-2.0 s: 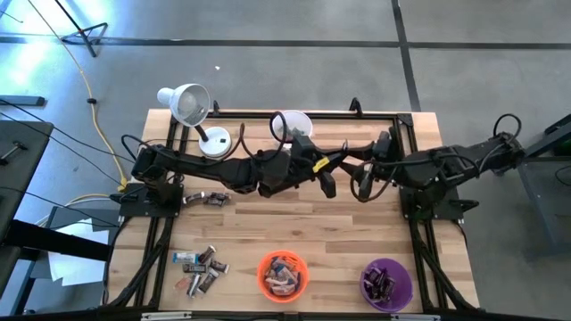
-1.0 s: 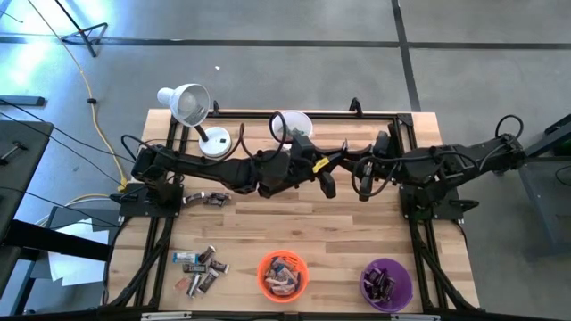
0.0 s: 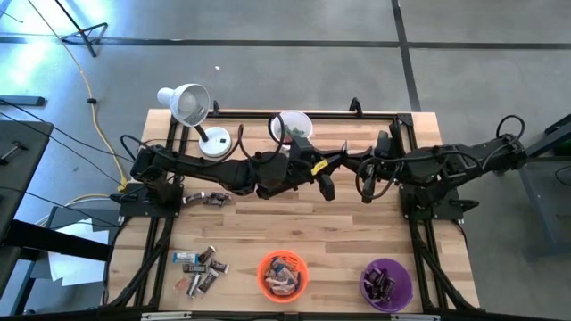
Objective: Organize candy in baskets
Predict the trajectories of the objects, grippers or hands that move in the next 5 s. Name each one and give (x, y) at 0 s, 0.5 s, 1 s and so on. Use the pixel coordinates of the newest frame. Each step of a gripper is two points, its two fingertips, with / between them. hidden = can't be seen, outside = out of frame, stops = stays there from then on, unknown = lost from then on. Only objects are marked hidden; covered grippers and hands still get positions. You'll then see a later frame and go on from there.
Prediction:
dark wrapped candy bar: (344, 150) (347, 153) (349, 154) (349, 155) hidden hidden hidden hidden hidden (385, 287) (383, 285)
robot's left gripper: (346, 155)/(347, 156) (349, 160)/(349, 160) (350, 161)/(351, 161) (349, 160)/(351, 162) (347, 157)/(352, 167) (320, 146)/(327, 155) (308, 163)/(314, 171) (308, 168)/(315, 175) (308, 179)/(314, 187) (278, 204)/(284, 212) (233, 201)/(241, 207)
robot's right gripper: (336, 158)/(336, 158) (334, 164)/(338, 154) (331, 164)/(333, 155) (332, 163)/(332, 162) (333, 163)/(333, 163) (359, 181)/(359, 181) (388, 235)/(388, 235) (395, 278)/(396, 277) (397, 283)/(400, 276) (397, 280)/(402, 272) (408, 261)/(413, 252)

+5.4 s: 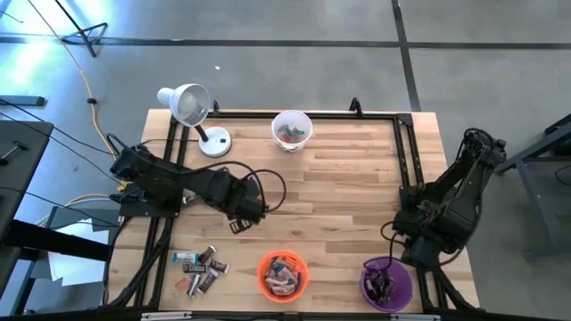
robot's left gripper: (233, 196)/(237, 205) (233, 203)/(232, 212) (207, 195)/(207, 204) (193, 191)/(195, 199) (197, 191)/(199, 198) (199, 192)/(202, 198) (198, 194)/(202, 199) (193, 192)/(198, 197) (191, 195)/(195, 199) (193, 196)/(193, 197) (203, 190)/(204, 190)
robot's right gripper: (410, 243)/(414, 233) (396, 226)/(402, 217) (382, 221)/(389, 214) (370, 214)/(378, 208) (365, 210)/(373, 204) (363, 202)/(371, 197) (363, 202)/(371, 197) stops

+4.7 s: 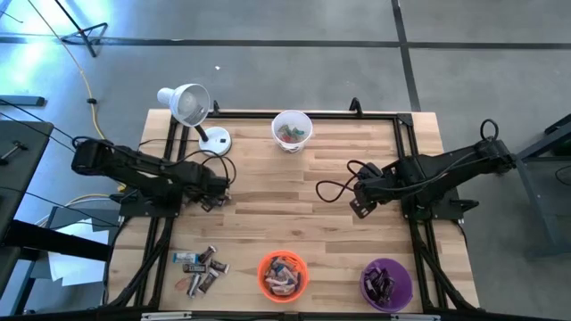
dark candy bar with silver ends: hidden hidden hidden (270, 150) (275, 146) (281, 147) (280, 145) (280, 145) (280, 146) (286, 149) hidden
robot's left gripper: (194, 193)/(195, 194) (215, 180)/(215, 180) (252, 154)/(252, 154) (269, 149)/(269, 149) (273, 144)/(273, 144) (281, 144)/(281, 144) (283, 141)/(283, 141) (283, 141)/(283, 141) (282, 140)/(284, 144) (276, 134)/(280, 141) (259, 135)/(264, 142)
robot's right gripper: (362, 201)/(370, 195) (350, 197)/(358, 192) (327, 177)/(335, 173) (288, 163)/(296, 159) (279, 153)/(286, 149) (277, 155)/(283, 150) (275, 156)/(281, 151) (277, 153)/(277, 152) (277, 154)/(277, 154) (282, 156)/(283, 156) (329, 196)/(329, 196)

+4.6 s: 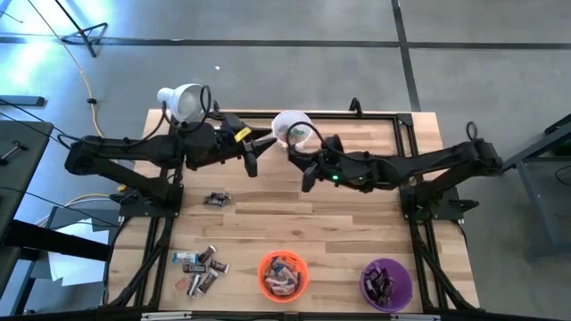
dark candy bar with silver ends: (288, 150) hidden hidden hidden (384, 288) stops
robot's left gripper: (273, 132)/(277, 139) (258, 137)/(263, 143) (259, 137)/(263, 144) (257, 132)/(263, 137) (232, 175)/(237, 180) (211, 185)/(215, 192) (217, 194)/(217, 202) (219, 194)/(220, 202) (220, 190)/(223, 196) (214, 194)/(218, 200) (215, 194)/(218, 197)
robot's right gripper: (289, 156)/(289, 156) (340, 212)/(340, 212) (390, 276)/(390, 276) (391, 292)/(398, 289) (391, 282)/(398, 275) (384, 268)/(389, 259) (374, 260)/(380, 252) (368, 253)/(374, 245) (362, 249)/(368, 241) stops

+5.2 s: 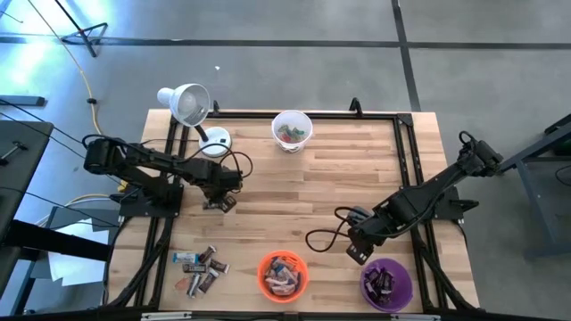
dark candy bar with silver ends: hidden hidden (284, 167) (286, 162) (289, 157) (291, 155) (293, 155) (292, 154) (291, 153) (292, 152) (301, 149)
robot's left gripper: (217, 195)/(217, 195) (240, 183)/(240, 183) (282, 171)/(282, 171) (285, 152)/(285, 152) (288, 153)/(289, 153) (294, 155)/(294, 155) (297, 155)/(297, 155) (297, 156)/(298, 157) (295, 153)/(298, 159) (295, 146)/(299, 158) (277, 129)/(283, 142)
robot's right gripper: (358, 250)/(364, 242) (350, 241)/(356, 234) (312, 198)/(320, 192) (289, 172)/(295, 164) (284, 165)/(289, 158) (281, 163)/(287, 154) (282, 160)/(285, 155) (282, 160)/(283, 159) (282, 161)/(283, 159) (283, 161)/(284, 159) (305, 152)/(306, 151)

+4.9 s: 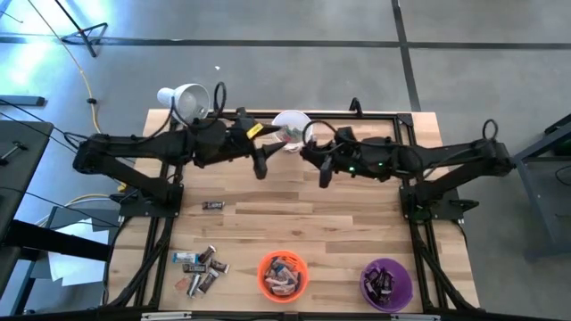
dark candy bar with silver ends: (301, 149) hidden hidden (391, 283) (388, 283) (383, 282) stops
robot's left gripper: (282, 129)/(287, 142) (257, 143)/(263, 152) (256, 156)/(262, 164) (256, 154)/(263, 161) (256, 163)/(262, 170) (253, 177)/(258, 185) (209, 195)/(211, 204) (197, 195)/(200, 203) (201, 198)/(205, 204) (201, 201)/(202, 208) (206, 198)/(208, 206)
robot's right gripper: (299, 151)/(300, 150) (329, 208)/(330, 208) (371, 282)/(372, 282) (401, 293)/(403, 291) (399, 284)/(404, 278) (392, 277)/(399, 271) (362, 257)/(370, 252) (342, 234)/(349, 229) (343, 236)/(349, 230) (342, 234)/(348, 229) (339, 230)/(346, 225)

